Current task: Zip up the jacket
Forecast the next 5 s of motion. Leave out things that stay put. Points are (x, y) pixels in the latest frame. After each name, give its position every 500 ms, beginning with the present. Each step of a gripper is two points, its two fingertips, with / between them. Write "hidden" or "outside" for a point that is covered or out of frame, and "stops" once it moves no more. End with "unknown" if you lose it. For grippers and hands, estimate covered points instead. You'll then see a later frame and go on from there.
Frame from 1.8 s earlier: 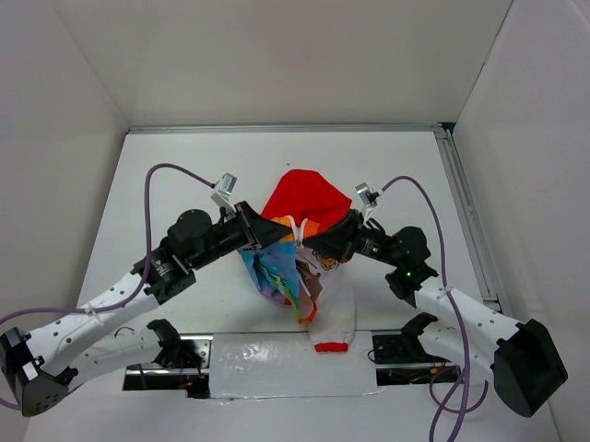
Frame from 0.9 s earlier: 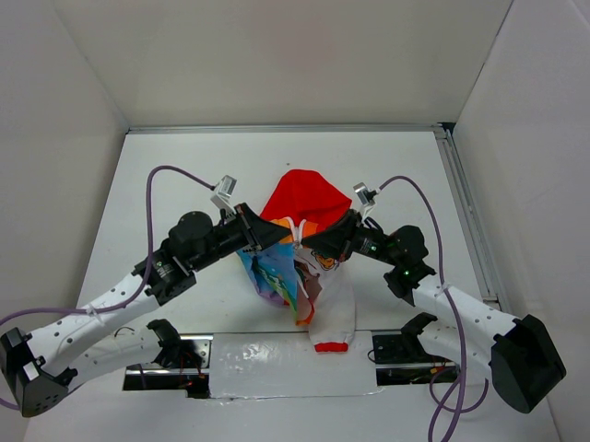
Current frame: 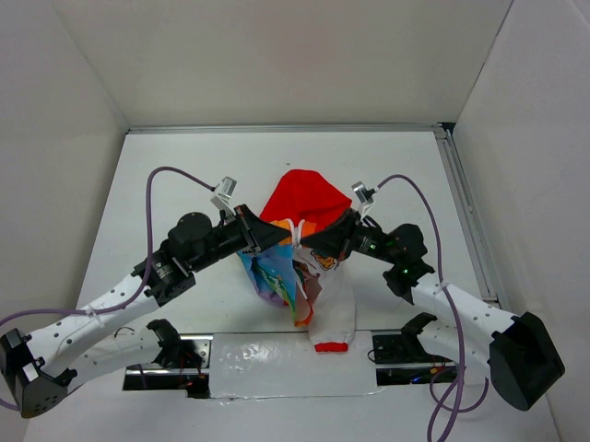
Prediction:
robot's left gripper: (289, 231)/(289, 231) (290, 234)/(291, 234) (295, 240)/(295, 241) (298, 244)/(298, 244) (301, 249)/(301, 249) (293, 257)/(294, 257) (293, 248)/(294, 248) (292, 249)/(293, 249) (295, 249)/(295, 249) stops
robot's right gripper: (301, 238)/(301, 238) (302, 233)/(302, 233) (302, 233)/(302, 233) (307, 235)/(307, 235) (310, 239)/(310, 239) (307, 240)/(323, 243) (305, 263)/(330, 251) (303, 264)/(322, 253) (300, 255)/(316, 245) (296, 265)/(311, 253) (301, 256)/(301, 256)

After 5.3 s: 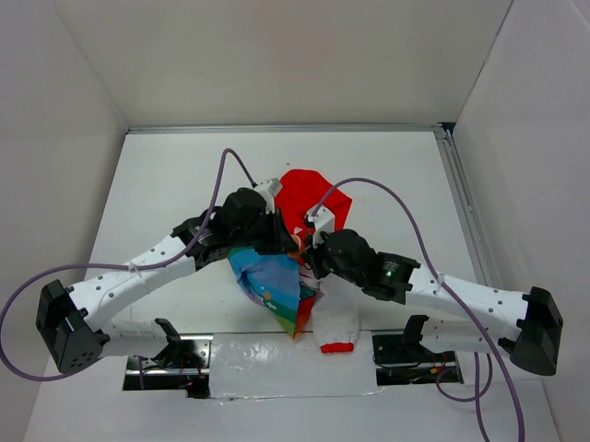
colorful jacket with red hood: (299, 259) (297, 259) (296, 260) (297, 261) (299, 260) (305, 247) (299, 230) (293, 215) (293, 215) (292, 215) (287, 214)
robot's left gripper: (297, 247)/(298, 247) (289, 246)/(303, 247) (283, 251)/(297, 252) (291, 256)/(291, 256) (289, 262)/(289, 262) (277, 286)/(277, 286) (252, 285)/(276, 280) (226, 272)/(251, 258) (237, 226)/(260, 212) (241, 221)/(241, 221) (227, 214)/(228, 214)
robot's right gripper: (302, 254)/(302, 254) (305, 252)/(305, 252) (300, 257)/(300, 257) (297, 257)/(297, 257) (303, 230)/(303, 230) (319, 178)/(319, 178) (288, 157)/(308, 154) (324, 192)/(353, 196) (330, 225)/(357, 233) (346, 235)/(346, 235) (363, 218)/(365, 219)

